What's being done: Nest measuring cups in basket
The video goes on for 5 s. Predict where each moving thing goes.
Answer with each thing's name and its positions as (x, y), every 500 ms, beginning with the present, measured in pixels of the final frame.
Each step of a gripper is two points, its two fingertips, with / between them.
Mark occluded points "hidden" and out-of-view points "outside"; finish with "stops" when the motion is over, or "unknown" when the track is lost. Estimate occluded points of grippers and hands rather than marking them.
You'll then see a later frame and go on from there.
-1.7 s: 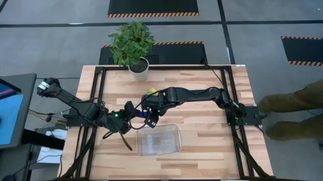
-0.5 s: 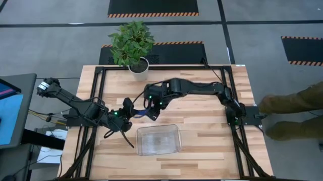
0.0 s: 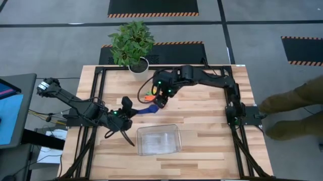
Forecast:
blue measuring cup: (148, 110) (151, 104) (153, 99) stops
robot's left gripper: (139, 111)/(139, 111) (142, 114)/(142, 114) (147, 100)/(147, 100) (147, 101)/(147, 101) (151, 100)/(151, 100) (150, 99)/(150, 99) (149, 100)/(149, 100) (148, 101)/(148, 101) (149, 100)/(150, 101) (146, 101)/(147, 102) (145, 100)/(147, 101)
robot's right gripper: (157, 102)/(162, 96) (168, 101)/(174, 94) (177, 103)/(183, 95) (178, 110)/(184, 103) (179, 110)/(183, 104) (179, 110)/(183, 104) (179, 110)/(183, 105) (179, 112)/(183, 106) stops

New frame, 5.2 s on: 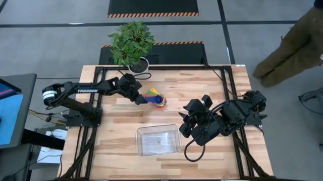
robot's left gripper: (146, 101)/(147, 102) (145, 99)/(146, 101) (144, 99)/(146, 100) (138, 96)/(140, 98) (145, 97)/(146, 99) (146, 97)/(147, 99) (144, 96)/(145, 98) (145, 97)/(146, 99) (145, 97)/(146, 98) (146, 97)/(147, 99) (147, 98)/(148, 100)
robot's right gripper: (178, 113)/(183, 107) (179, 113)/(183, 108) (178, 114)/(183, 107) (179, 113)/(183, 107) (177, 109)/(182, 103) (177, 106)/(182, 101) (177, 107)/(181, 102) (177, 108)/(181, 103) (177, 108)/(182, 103) (170, 102)/(174, 98) (184, 92)/(188, 90)

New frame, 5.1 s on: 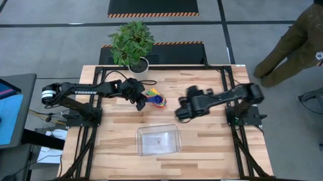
robot's right gripper: (191, 89)/(195, 88) (164, 98)/(167, 96) (159, 102)/(161, 101) (156, 100)/(158, 99) (151, 103)/(153, 102) (152, 103)/(154, 102) (152, 103)/(154, 102) (152, 103)/(154, 102) (151, 102)/(152, 101) (168, 94)/(168, 94) (169, 96)/(169, 96)

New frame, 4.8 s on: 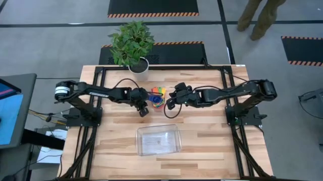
orange measuring cup: (156, 97) (156, 97) (156, 97) (156, 97) (156, 97) (157, 98) (158, 98) (158, 100) (157, 104) stops
green measuring cup: (158, 97) (158, 97) (158, 98) (158, 98) (158, 98) (159, 98) (159, 99) (158, 101) (157, 104) stops
yellow measuring cup: (159, 98) (159, 98) (159, 98) (159, 98) (159, 98) (160, 99) (161, 99) (160, 101) (158, 105) stops
red measuring cup: (159, 100) (159, 100) (159, 100) (159, 100) (159, 100) (160, 101) (161, 101) (159, 103) (157, 107) stops
robot's left gripper: (147, 104)/(147, 105) (153, 92)/(153, 93) (144, 100)/(144, 100) (143, 98)/(143, 98) (149, 97)/(149, 97) (152, 97)/(153, 98) (153, 97)/(153, 98) (150, 99)/(150, 100) (147, 100)/(147, 100) (142, 104)/(142, 104) (145, 110)/(145, 111)
robot's right gripper: (169, 94)/(169, 94) (168, 98)/(169, 98) (176, 97)/(177, 97) (170, 97)/(170, 97) (166, 96)/(166, 96) (165, 94)/(165, 94) (165, 96)/(165, 96) (165, 101)/(165, 101) (160, 113)/(160, 113) (166, 96)/(166, 96) (162, 92)/(162, 92)

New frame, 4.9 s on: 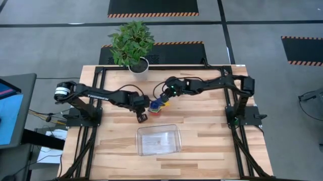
robot's left gripper: (144, 109)/(144, 109) (148, 112)/(148, 112) (147, 111)/(148, 112) (146, 117)/(147, 117) (148, 113)/(148, 114) (148, 110)/(148, 111) (148, 115)/(148, 115) (149, 109)/(149, 110) (147, 114)/(147, 115) (140, 112)/(140, 113) (140, 122)/(140, 123)
robot's right gripper: (163, 93)/(164, 93) (160, 97)/(160, 97) (161, 102)/(162, 101) (162, 98)/(163, 98) (163, 102)/(164, 101) (163, 108)/(164, 107) (165, 106)/(165, 106) (163, 109)/(163, 109) (162, 108)/(163, 108) (163, 101)/(164, 101) (164, 100)/(165, 99)

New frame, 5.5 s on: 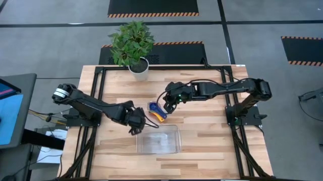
robot's left gripper: (138, 118)/(138, 118) (128, 107)/(128, 107) (128, 109)/(129, 109) (128, 110)/(128, 110) (127, 110)/(127, 111) (127, 110)/(127, 111) (128, 111)/(128, 111) (134, 119)/(134, 119) (139, 116)/(139, 117) (143, 118)/(143, 119) (146, 115)/(146, 115)
robot's right gripper: (163, 99)/(163, 98) (162, 98)/(162, 97) (157, 90)/(157, 90) (158, 92)/(163, 89) (154, 105)/(159, 103) (154, 106)/(159, 103) (153, 108)/(158, 106) (152, 111)/(157, 108) stops

